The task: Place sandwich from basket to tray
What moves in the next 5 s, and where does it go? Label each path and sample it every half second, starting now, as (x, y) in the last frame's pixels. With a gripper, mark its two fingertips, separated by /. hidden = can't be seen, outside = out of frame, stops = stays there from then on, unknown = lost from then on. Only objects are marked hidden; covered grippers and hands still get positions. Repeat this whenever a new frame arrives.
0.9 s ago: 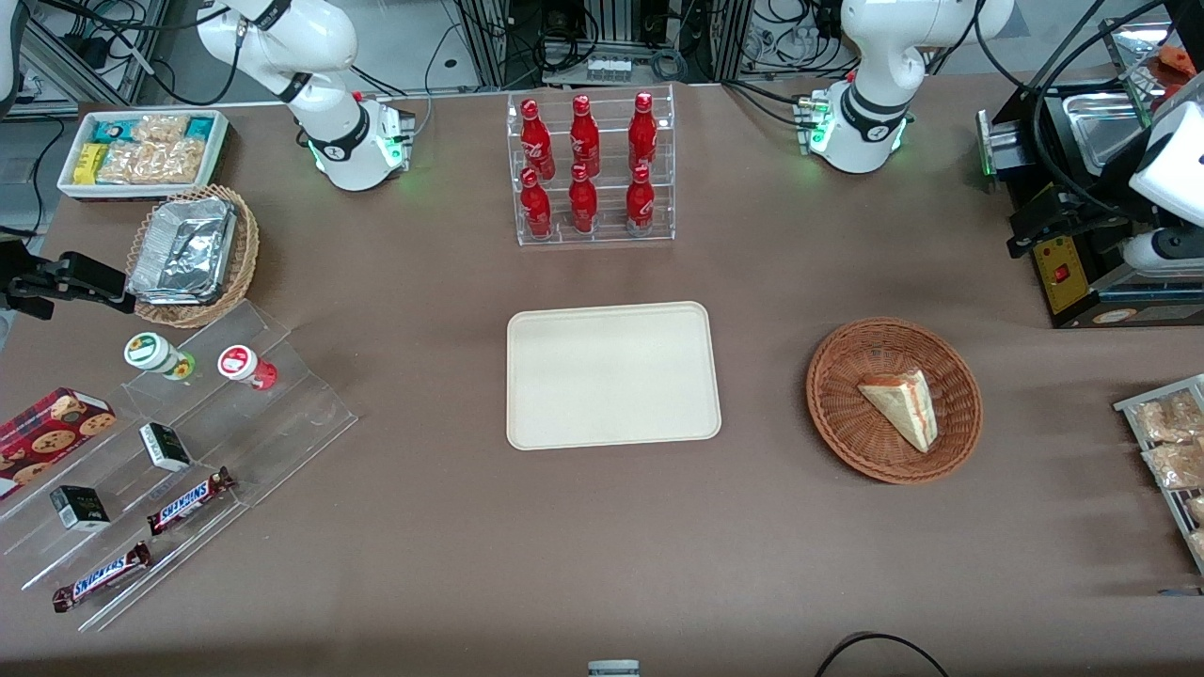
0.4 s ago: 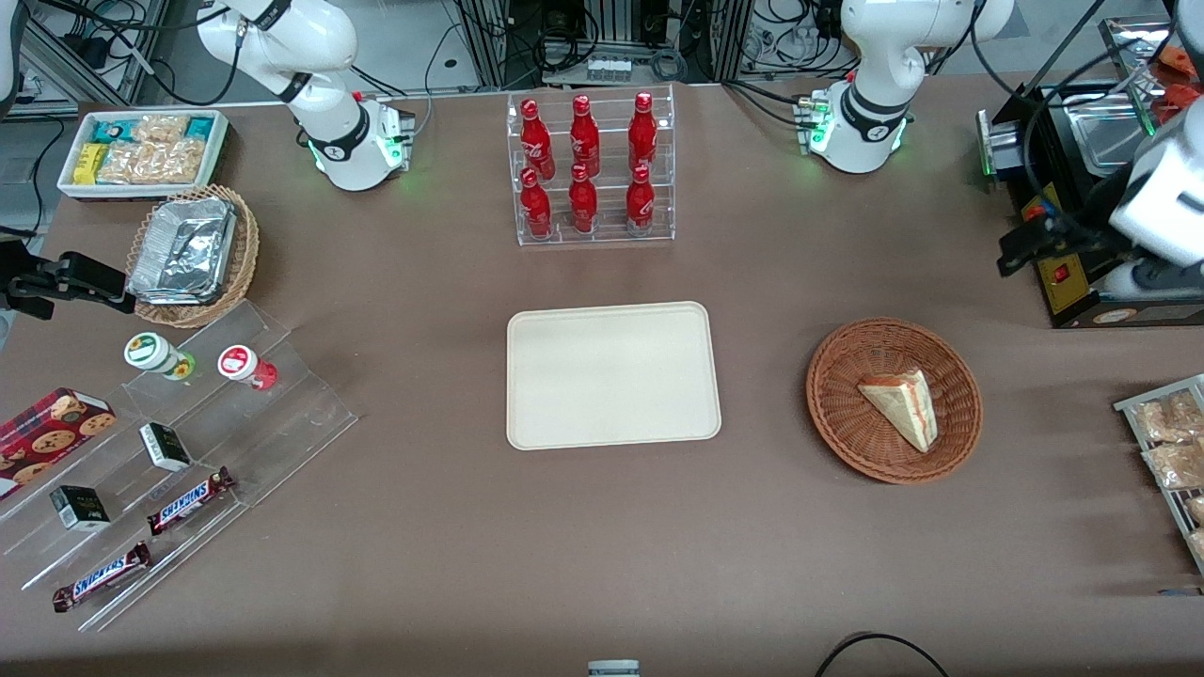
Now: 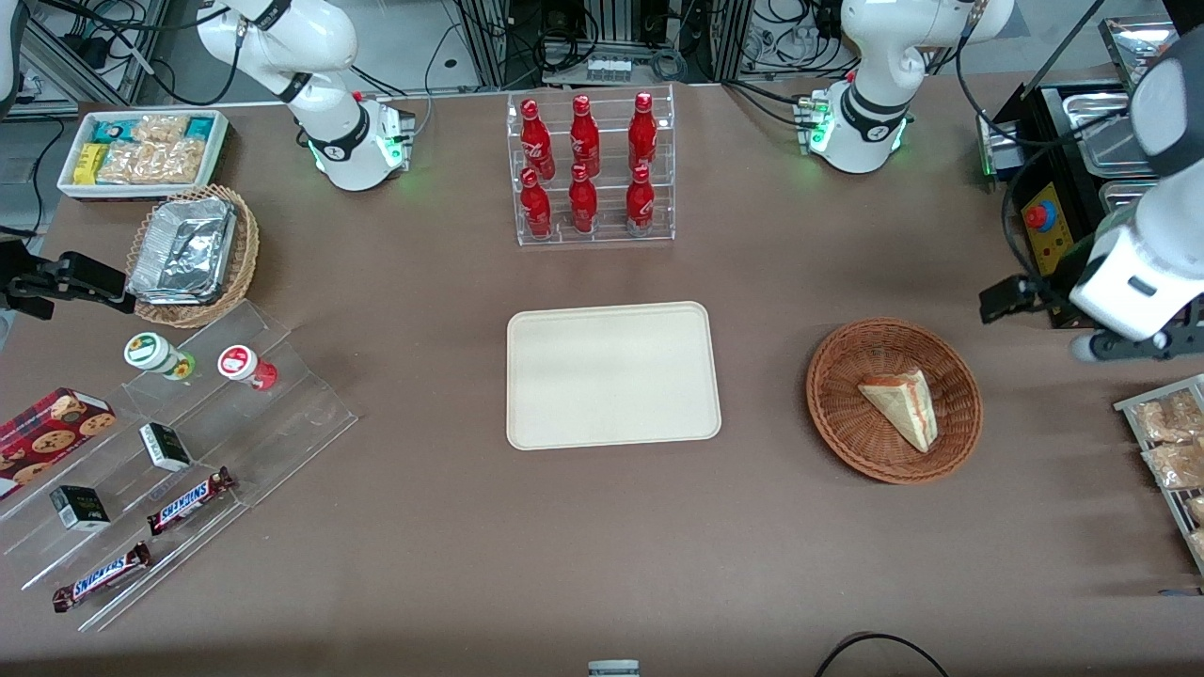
triangular sandwich: (903, 406) (903, 406) (903, 406) (903, 406) (903, 406) (905, 413) (891, 391) (804, 384) (713, 378) (622, 373) (608, 366)
gripper: (986, 318)/(1059, 311) (948, 371)/(1011, 360) (914, 389)/(964, 369) (896, 393)/(943, 374) (892, 393)/(931, 377) (905, 394)/(915, 390) (894, 372)/(903, 369) (808, 339)/(818, 338) (688, 335)/(697, 334) (611, 342)/(620, 342) (599, 336)/(607, 336)

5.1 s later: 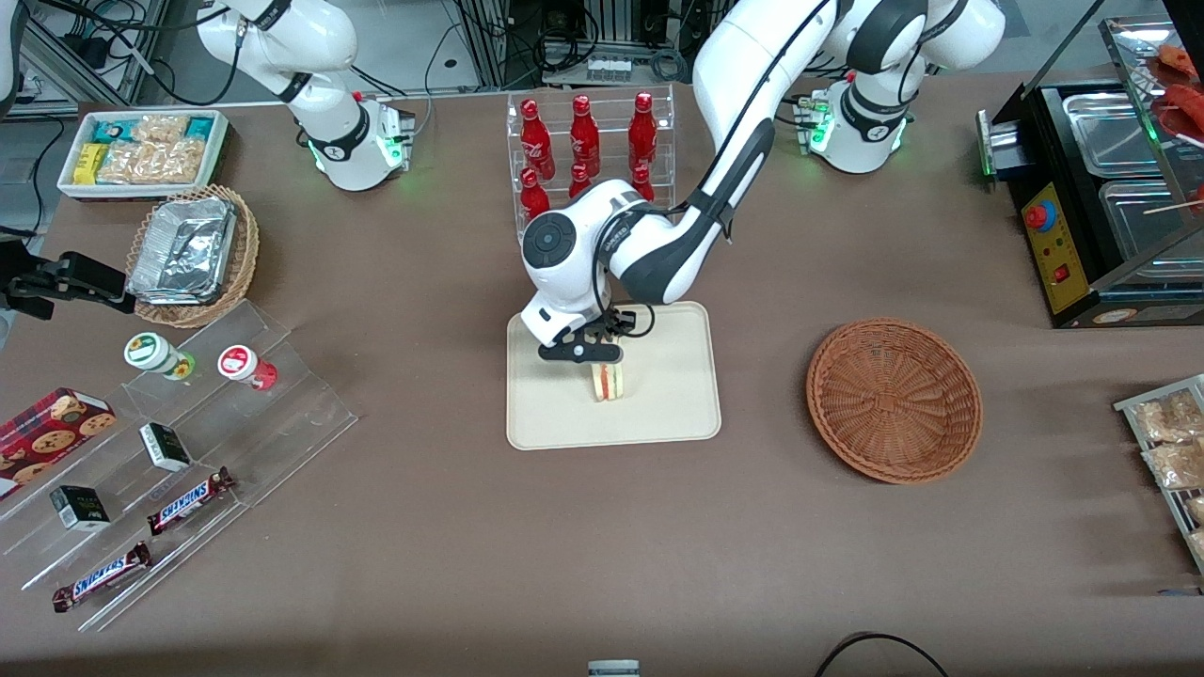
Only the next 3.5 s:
gripper: (602, 338)/(609, 338) (605, 340)/(614, 341) (584, 341)/(628, 341) (630, 336)/(691, 326) (742, 322)/(812, 307) (865, 296)/(941, 286) (955, 260)/(1033, 254) (1006, 250)/(1083, 244)

